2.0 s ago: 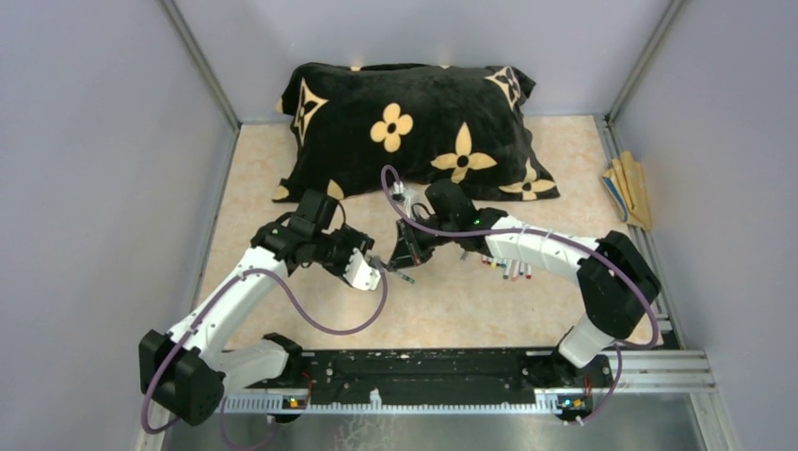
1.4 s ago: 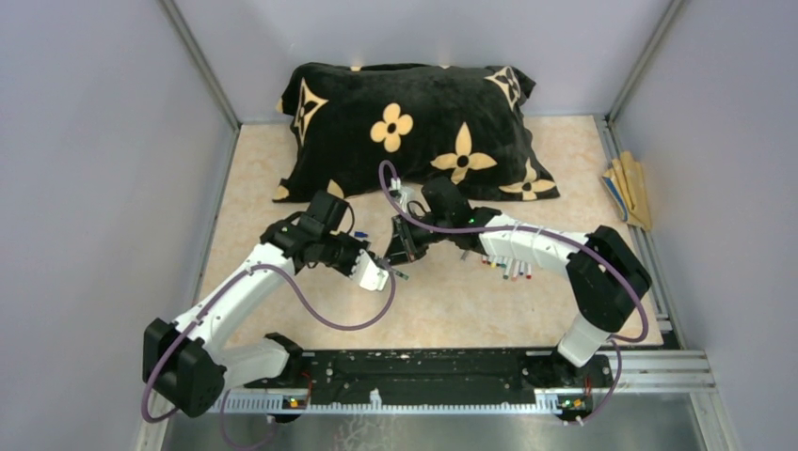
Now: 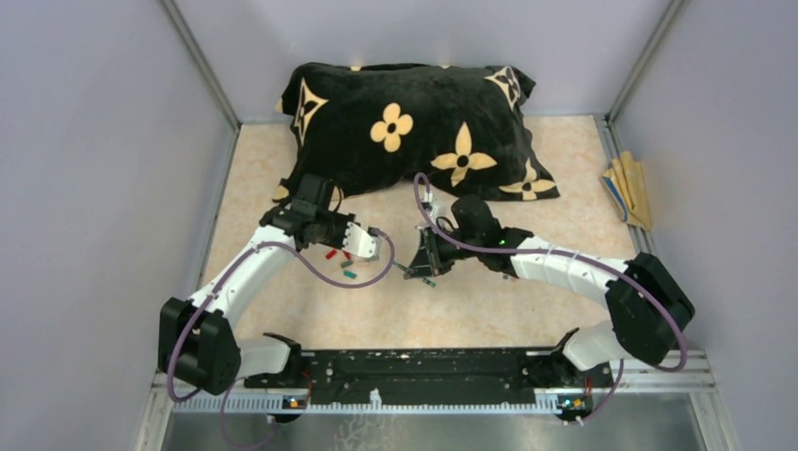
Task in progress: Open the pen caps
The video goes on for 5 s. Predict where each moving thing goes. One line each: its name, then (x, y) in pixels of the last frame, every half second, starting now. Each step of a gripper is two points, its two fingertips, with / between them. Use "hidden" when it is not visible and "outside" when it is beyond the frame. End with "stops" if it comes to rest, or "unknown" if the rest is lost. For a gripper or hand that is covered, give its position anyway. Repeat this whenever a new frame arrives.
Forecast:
thin green pen: (415, 274) hidden hidden hidden (475, 245) stops
white marker with blue tip: hidden hidden hidden (434, 232) (434, 232) (433, 231) (432, 231) (426, 232) (425, 233) (419, 235) (410, 213)
blue marker cap: hidden hidden hidden (448, 237) (448, 237) hidden hidden hidden hidden (424, 248) (414, 230)
dark green marker cap: (347, 264) (347, 267) (347, 271) (343, 274) (334, 275) stops
robot's left gripper: (340, 226)/(340, 227) (346, 237)/(346, 238) (351, 247)/(351, 256) (351, 232)/(354, 264) (344, 212)/(350, 245) (322, 204)/(334, 234) (319, 203)/(332, 231) (322, 205)/(334, 234) (323, 208)/(335, 236) (323, 208)/(335, 236) (327, 202)/(342, 226)
robot's right gripper: (406, 275)/(406, 275) (449, 245)/(449, 245) (480, 236)/(480, 236) (482, 240)/(482, 240) (477, 234)/(486, 236) (443, 226)/(452, 225) (434, 235)/(442, 232) (426, 240)/(433, 237) (425, 233)/(431, 231) (413, 235)/(415, 234) (412, 225)/(412, 225)

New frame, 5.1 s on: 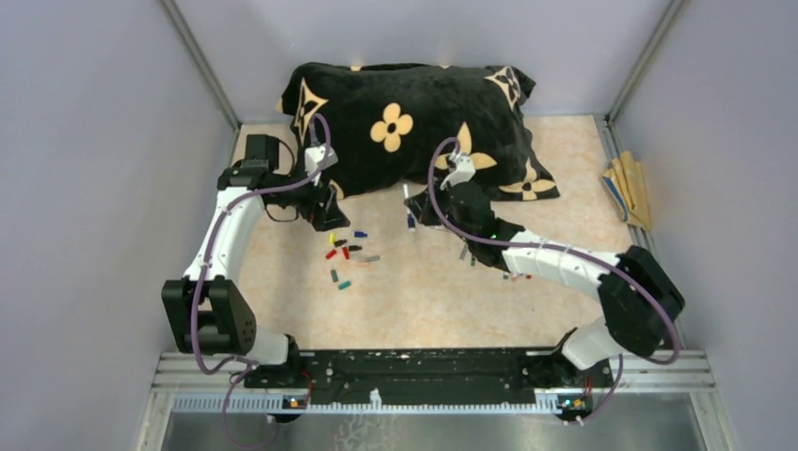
white marker with blue tip: (408, 204) (387, 197) (372, 191) (370, 190) (371, 203) (376, 234) (382, 240) (387, 245) (390, 247) (391, 248) (410, 259)
blue marker cap: (410, 223) (387, 217) (370, 211) (366, 208) (363, 208) hidden hidden hidden hidden hidden hidden
robot's left gripper: (334, 201)/(349, 222) (363, 205)/(370, 221) (377, 216)/(378, 229) (378, 222)/(378, 226) (362, 229)/(363, 235) (354, 245)/(353, 252) (353, 245)/(351, 252) (356, 245)/(354, 252) (365, 241)/(357, 269) (362, 249)/(360, 255) (373, 246)/(371, 253)
robot's right gripper: (406, 201)/(406, 201) (381, 191)/(381, 191) (372, 188)/(372, 188) (370, 186)/(373, 187) (410, 177)/(420, 179) (384, 226)/(393, 226) (372, 254)/(377, 253) (370, 259)/(371, 259) (374, 265)/(374, 264) (371, 262)/(371, 261) (386, 259)/(386, 259)

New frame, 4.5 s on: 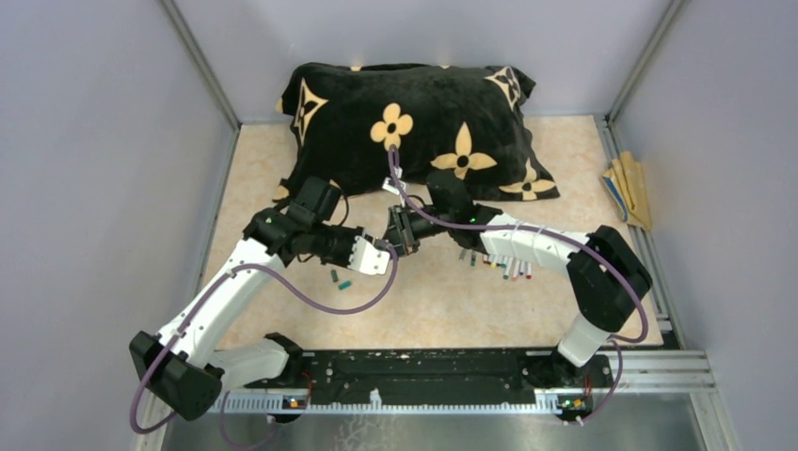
white marker with blue tip: (391, 248) (411, 260) (431, 273) hidden hidden hidden hidden (481, 249) stops
thin grey pen: hidden hidden (448, 229) (448, 229) (448, 229) (448, 229) (448, 229) (447, 230) (442, 236) (438, 242) (418, 251)
translucent grey pen cap: hidden hidden (429, 224) (429, 224) (429, 224) (429, 224) (429, 224) (429, 225) (426, 227) (424, 230) (404, 237)
robot's left gripper: (362, 249)/(360, 256) (376, 246)/(374, 253) (348, 242)/(347, 248) (348, 257)/(348, 263) (351, 242)/(353, 262) (354, 227)/(358, 259) (355, 220)/(360, 253) (333, 198)/(345, 231) (328, 187)/(342, 220) (334, 187)/(346, 220) (346, 206)/(347, 244)
robot's right gripper: (371, 262)/(371, 262) (388, 259)/(388, 259) (423, 276)/(424, 276) (471, 246)/(472, 246) (488, 247)/(488, 247) (482, 240)/(484, 240) (478, 240)/(484, 241) (439, 214)/(452, 210) (438, 231)/(450, 225) (434, 234)/(434, 234) (412, 246)/(412, 246)

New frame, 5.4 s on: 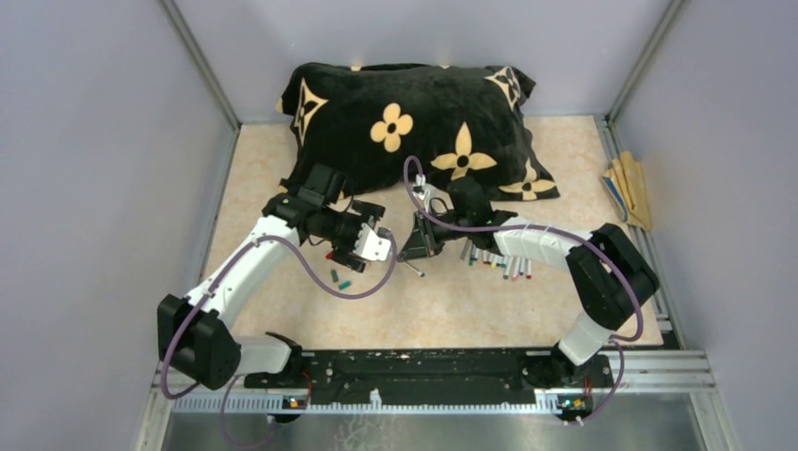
thin grey pen: (407, 262) (404, 254) (405, 250) (407, 246) (416, 245) (420, 244) (436, 265) (463, 250) (477, 244) stops
translucent grey pen cap: (391, 249) hidden hidden hidden hidden hidden hidden hidden hidden (373, 254) (373, 254)
robot's left gripper: (379, 221)/(367, 257) (380, 239)/(373, 256) (376, 241)/(375, 244) (374, 241)/(373, 245) (386, 230)/(384, 234) (391, 223)/(389, 226) (307, 215)/(306, 219) (340, 229)/(340, 233) (361, 243)/(361, 249) (359, 227)/(364, 256) (353, 202)/(363, 233)
robot's right gripper: (398, 258)/(398, 258) (391, 252)/(391, 252) (387, 250)/(389, 248) (385, 252)/(385, 252) (400, 244)/(400, 244) (406, 239)/(406, 238) (433, 272)/(433, 272) (457, 241)/(458, 241) (479, 232)/(480, 232) (482, 240)/(483, 240) (478, 239)/(487, 240)

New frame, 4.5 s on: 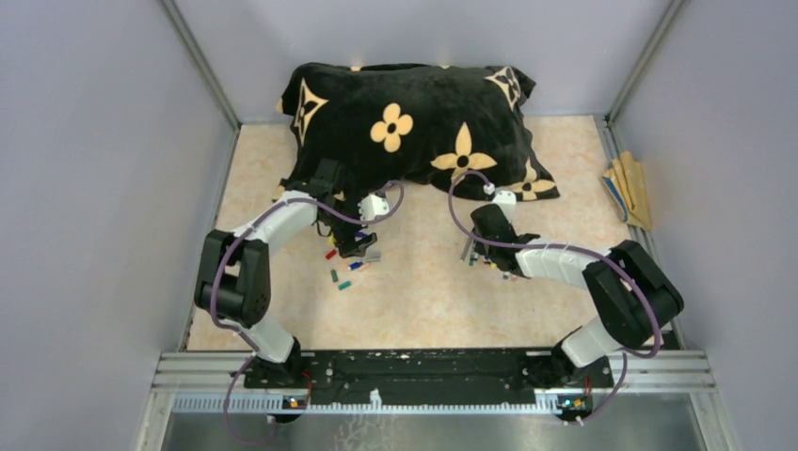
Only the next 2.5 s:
robot's left gripper: (359, 224)/(364, 254) (350, 201)/(361, 231) (308, 194)/(334, 214) (314, 211)/(341, 222) (310, 218)/(340, 228) (308, 210)/(339, 220)
robot's right gripper: (481, 239)/(484, 240) (478, 238)/(488, 239) (516, 196)/(549, 211) (568, 225)/(602, 245) (559, 218)/(592, 235) (545, 209)/(580, 216)

